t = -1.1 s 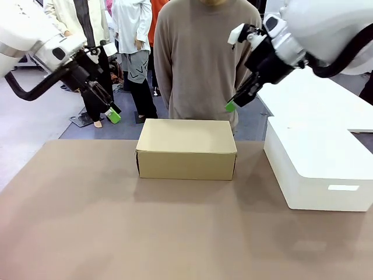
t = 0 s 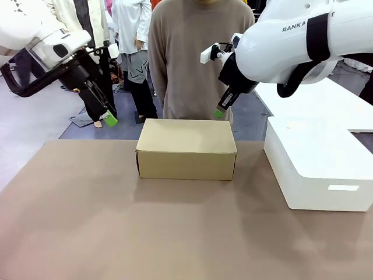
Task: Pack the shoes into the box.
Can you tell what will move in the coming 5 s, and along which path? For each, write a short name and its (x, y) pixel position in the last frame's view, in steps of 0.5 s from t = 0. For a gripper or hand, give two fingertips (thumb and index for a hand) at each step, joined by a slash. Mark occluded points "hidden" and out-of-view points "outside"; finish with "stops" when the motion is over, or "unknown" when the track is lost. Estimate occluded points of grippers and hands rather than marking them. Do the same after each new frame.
robot's left gripper: (114, 123)/(114, 113) (115, 122)/(115, 111) (106, 133)/(106, 118) (110, 136)/(106, 120) (111, 138)/(107, 122) (110, 139)/(106, 123) (111, 128)/(104, 111) stops
robot's right gripper: (218, 114)/(218, 114) (216, 116)/(216, 117) (204, 115)/(204, 116) (200, 118)/(200, 118) (198, 123)/(198, 123) (198, 130)/(198, 130) (199, 122)/(198, 122) (210, 112)/(210, 112) (235, 123)/(235, 123) (251, 127)/(251, 128) (266, 130)/(259, 137)

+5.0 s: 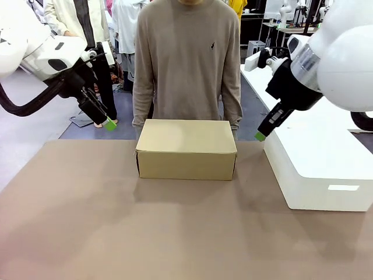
brown cardboard shoe box: (186, 149) (186, 149) (186, 149) (191, 142) (211, 105) (231, 68) (291, 67) (302, 93) (302, 97) stops
hand on the left: outside (143, 136)/(142, 145) (140, 131)/(140, 142) (140, 118)/(142, 133) (158, 84)/(159, 103) (177, 49)/(176, 72) (261, 55)/(272, 73) (288, 87)/(297, 97) (286, 97)/(293, 107) outside outside
hand on the right: outside (225, 121)/(232, 134) (227, 124)/(234, 139) (230, 127)/(237, 145) outside outside outside outside outside outside outside
robot's right gripper: (266, 130)/(259, 137) (278, 135)/(263, 151) (280, 136)/(263, 155) stops

